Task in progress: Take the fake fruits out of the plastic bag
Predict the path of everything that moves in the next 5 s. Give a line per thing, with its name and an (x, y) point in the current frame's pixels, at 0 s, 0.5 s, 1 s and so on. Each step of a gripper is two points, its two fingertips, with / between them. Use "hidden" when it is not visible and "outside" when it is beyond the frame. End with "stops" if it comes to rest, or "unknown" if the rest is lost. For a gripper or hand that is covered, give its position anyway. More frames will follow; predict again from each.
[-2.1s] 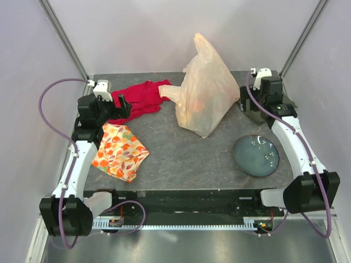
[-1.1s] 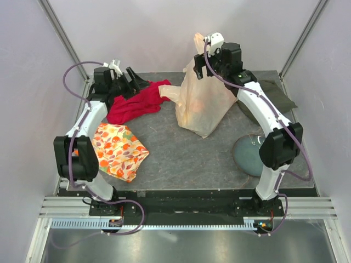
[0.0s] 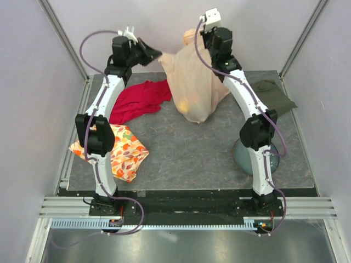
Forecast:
translucent plastic bag: (195, 79) (188, 77) (186, 97) (186, 100) (185, 100) (184, 100) (184, 100) (184, 101) (187, 100) (190, 101) (189, 104)
blue-green plate: (256, 156) (256, 156) (256, 156) (256, 156) (242, 156) (220, 158) (210, 161) stops
yellow lemon: (185, 105) hidden (175, 111) (180, 113) (180, 113) (180, 113) (180, 113) (180, 113) (180, 111) stops
red lychee bunch with leaf: hidden (186, 73) (193, 98) (194, 99) (194, 99) (194, 99) hidden hidden hidden hidden hidden
robot's left gripper: (162, 53)/(162, 53) (165, 66)/(165, 66) (156, 110)/(161, 111) (159, 101)/(160, 102) (158, 100)/(160, 100) (149, 98)/(156, 100) (144, 107)/(154, 111) (162, 112)/(171, 124) (177, 121)/(177, 122) (161, 112)/(161, 112) (159, 122)/(159, 122)
robot's right gripper: (209, 31)/(209, 31) (225, 65)/(225, 65) (229, 112)/(240, 105) (246, 149)/(248, 146) (244, 156)/(244, 155) (205, 159)/(205, 158) (189, 153)/(189, 152) (195, 106)/(199, 99) (192, 105)/(197, 100) (208, 128)/(213, 123) (186, 117)/(190, 112)

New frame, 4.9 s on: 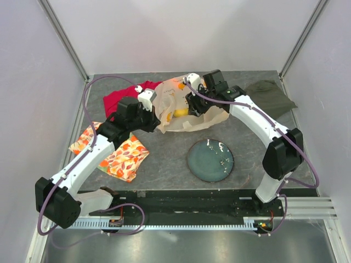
translucent plastic bag: (189, 104) (189, 103) (183, 103) (182, 103) (181, 106) (180, 106) (181, 106) (181, 103) stops
yellow lemon: (180, 110) (179, 111) (179, 110) (180, 108) (180, 108) (180, 108) (180, 108) (197, 129) (202, 147) (201, 155) (200, 155)
robot's right gripper: (189, 114)/(193, 109) (179, 120)/(186, 113) (175, 116)/(188, 109) (175, 112)/(188, 106) (175, 108)/(188, 104) (173, 111)/(186, 108) (178, 111)/(185, 109) (191, 115)/(197, 106) (206, 153)/(207, 142) (198, 158)/(199, 146) (188, 123)/(191, 107)

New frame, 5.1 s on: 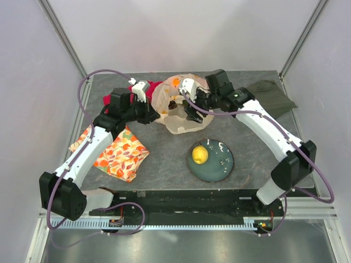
translucent plastic bag: (182, 103) (189, 98) (188, 109) (186, 109) (186, 108) (187, 108) (187, 106) (189, 104) (192, 102) stops
red lychee bunch with leaf: hidden (190, 100) hidden (189, 108) (190, 107) (191, 108) (188, 107) (193, 115) (211, 137) (217, 148) (216, 149)
robot's left gripper: (160, 115)/(160, 115) (161, 108)/(161, 108) (161, 114)/(161, 114) (162, 112)/(162, 112) (163, 111)/(163, 111) (164, 111)/(164, 111) (165, 104)/(165, 104) (164, 101)/(164, 101) (162, 99)/(162, 99) (163, 98)/(163, 98) (164, 98)/(164, 98)
robot's right gripper: (187, 119)/(190, 105) (208, 109)/(213, 105) (198, 122)/(205, 114) (195, 108)/(205, 99) (197, 113)/(205, 104) (201, 110)/(201, 110) (198, 101)/(198, 101) (209, 106)/(209, 105) (230, 140)/(230, 140) (231, 149)/(231, 149) (231, 151)/(231, 151)

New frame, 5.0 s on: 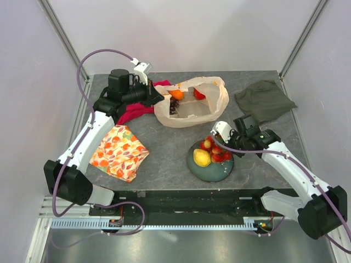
translucent plastic bag: (192, 102) (191, 103) (191, 103) (190, 104) (190, 113) (190, 124) (188, 122) (188, 116) (188, 114) (190, 122) (184, 125)
orange fruit: (176, 94) (176, 94) (176, 94) hidden hidden (188, 115) (186, 118) (184, 113) (184, 113) (186, 116) (186, 117)
round red fruit: (200, 94) (200, 94) (200, 94) hidden hidden hidden hidden (196, 107) (195, 106) (198, 111) hidden
dark purple grapes: (173, 106) (173, 106) (173, 106) (173, 107) (172, 115) (172, 125) (172, 124) stops
robot's left gripper: (164, 97)/(164, 97) (165, 98)/(165, 98) (165, 99)/(165, 99) (164, 103)/(164, 103) (160, 115)/(160, 115) (158, 126)/(158, 126) (161, 116)/(161, 116) (164, 116)/(164, 116) (165, 113)/(165, 113) (158, 126)/(158, 126) (153, 131)/(153, 131)
robot's right gripper: (231, 151)/(231, 151) (229, 154)/(232, 148) (229, 132)/(234, 119) (204, 108)/(206, 104) (212, 122)/(214, 119) (206, 123)/(208, 118) (200, 116)/(207, 106) (193, 115)/(204, 104) (195, 111)/(203, 103) (206, 118)/(207, 116) (194, 127)/(200, 118)

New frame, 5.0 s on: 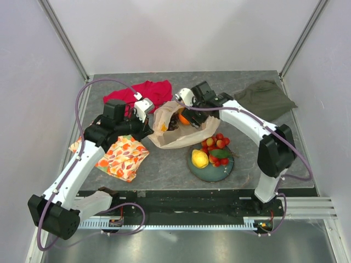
translucent plastic bag: (183, 125) (184, 124) (180, 121) (178, 121) (179, 121) (180, 125) (183, 119) (183, 116) (183, 116) (182, 117) (182, 119)
yellow lemon: (200, 159) (200, 159) (200, 159) (200, 159) (200, 159) (200, 159) (200, 159) (197, 154) stops
orange fruit: (186, 117) (187, 117) (186, 119) (183, 118) (181, 117) (182, 119) (204, 142) (205, 164) (206, 169) stops
robot's left gripper: (153, 131)/(153, 131) (153, 133)/(153, 133) (153, 140)/(153, 140) (158, 141)/(158, 141) (160, 136)/(160, 136) (160, 132)/(160, 132) (159, 122)/(159, 122) (155, 117)/(155, 117) (154, 118)/(154, 118) (155, 120)/(155, 120) (157, 123)/(157, 123)
robot's right gripper: (192, 125)/(199, 116) (179, 122)/(190, 113) (178, 124)/(190, 117) (178, 122)/(188, 116) (182, 122)/(185, 119) (183, 124)/(186, 119) (207, 141)/(206, 134) (213, 169)/(210, 163) (212, 173)/(209, 167) (212, 175)/(206, 163) (217, 162)/(212, 148)

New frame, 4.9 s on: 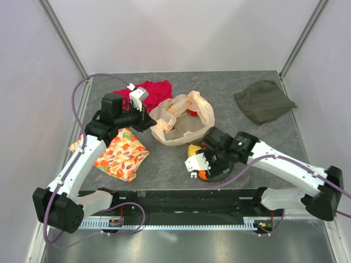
translucent plastic bag: (183, 119) (182, 120) (180, 117) (175, 117) (170, 123) (166, 125) (162, 125) (161, 125) (160, 126) (160, 126) (160, 123)
round red fruit: (192, 111) hidden hidden hidden (173, 118) (174, 118) (175, 117) hidden hidden hidden (170, 114)
dark purple grapes: (170, 124) (170, 125) (166, 120) (161, 118) (157, 122) (155, 124) (154, 124) (154, 125) (154, 125) (154, 126) (151, 124)
robot's left gripper: (156, 122)/(156, 122) (157, 126)/(157, 126) (148, 121)/(148, 121) (145, 82)/(145, 82) (133, 89)/(133, 89) (138, 137)/(138, 137) (140, 131)/(140, 131) (136, 143)/(136, 143) (136, 146)/(136, 146) (136, 146)/(136, 146) (139, 139)/(139, 139)
robot's right gripper: (215, 170)/(209, 156) (196, 113)/(197, 105) (186, 122)/(188, 117) (195, 86)/(200, 79) (195, 97)/(201, 90) (188, 132)/(191, 122) (173, 124)/(176, 116) (171, 122)/(179, 107) (172, 123)/(180, 108) (173, 118)/(176, 112) (171, 112)/(174, 105)

